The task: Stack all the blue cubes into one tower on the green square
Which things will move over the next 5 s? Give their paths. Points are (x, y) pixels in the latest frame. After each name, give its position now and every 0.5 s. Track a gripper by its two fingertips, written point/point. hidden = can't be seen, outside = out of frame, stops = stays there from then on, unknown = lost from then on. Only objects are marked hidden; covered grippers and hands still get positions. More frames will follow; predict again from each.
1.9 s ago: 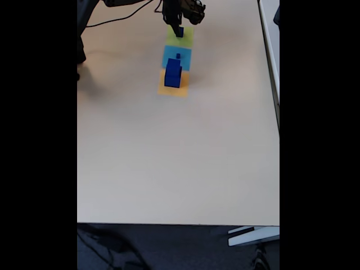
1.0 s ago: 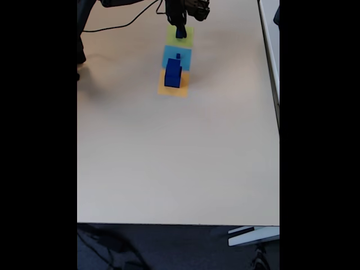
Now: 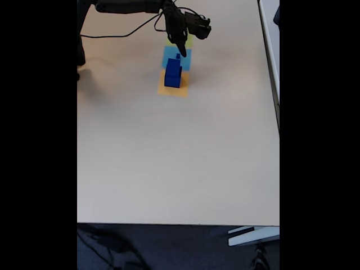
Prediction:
tiny blue cube: (178, 56) (178, 56) (178, 56) (178, 56) (178, 56) (178, 56) (178, 56) (178, 56) (178, 56) (177, 53) (175, 48)
gripper: (185, 45)/(186, 55) (184, 49)/(185, 58) (181, 51)/(181, 60) (180, 52)/(180, 60) (179, 52)/(179, 59) (179, 52)/(179, 57) (180, 53)/(181, 58) (181, 52)/(181, 56) (180, 52)/(181, 54) (180, 52)/(181, 53) (177, 46)/(177, 47)

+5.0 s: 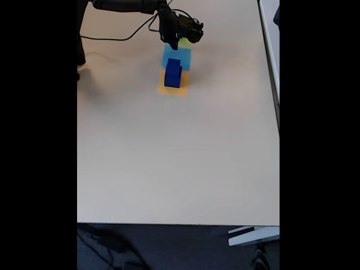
tiny blue cube: (175, 48) (179, 37) (181, 28) stops
gripper: (177, 46)/(177, 47) (182, 37)/(182, 38) (183, 24)/(183, 25) (184, 26)/(183, 27) (181, 26)/(181, 27) stops

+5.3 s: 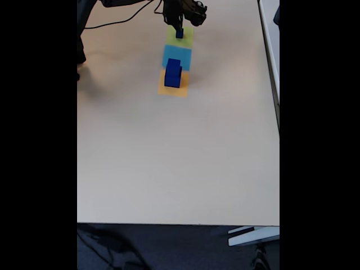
gripper: (182, 28)/(182, 29) (182, 27)/(182, 28) (182, 27)/(182, 28) (182, 27)/(182, 29) (184, 25)/(184, 30) (192, 26)/(193, 37) (200, 24)/(203, 40) (195, 38)/(197, 55) (190, 47)/(191, 64) (187, 52)/(188, 69) (182, 55)/(183, 72)

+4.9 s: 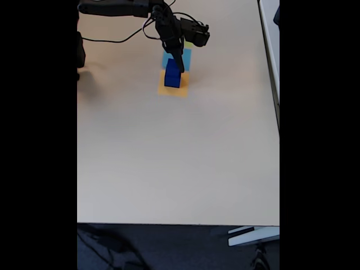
medium blue cube: (173, 67) (173, 67) (173, 67) (173, 67) (173, 67) (173, 64) (171, 65) (174, 60) (176, 55) (179, 52) (179, 53)
gripper: (183, 55)/(184, 71) (180, 58)/(182, 74) (177, 59)/(178, 76) (175, 60)/(175, 77) (175, 60)/(175, 75) (175, 60)/(175, 69) (173, 60)/(173, 67) (177, 43)/(177, 51) (180, 41)/(179, 48) (181, 48)/(181, 55) (183, 48)/(182, 55)

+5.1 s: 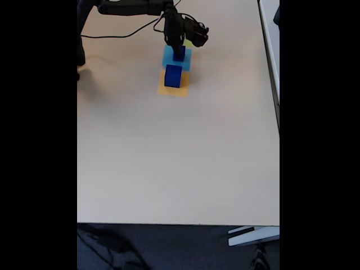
gripper: (182, 49)/(181, 56) (179, 50)/(178, 57) (179, 49)/(178, 56) (179, 48)/(178, 59) (192, 36)/(192, 51) (194, 30)/(192, 49) (200, 13)/(199, 34) (197, 8)/(196, 29) (189, 14)/(190, 33) (186, 13)/(188, 32) (182, 15)/(184, 33)

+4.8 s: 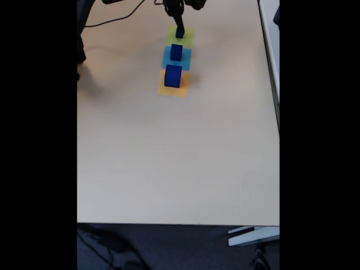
gripper: (183, 15)/(185, 33) (186, 16)/(187, 34) (183, 19)/(184, 37) (180, 25)/(181, 42) (181, 26)/(181, 43) (182, 28)/(183, 45) (182, 29)/(183, 42) (182, 29)/(182, 37) (182, 29)/(182, 32) (182, 29)/(182, 30) (189, 30)/(189, 31)

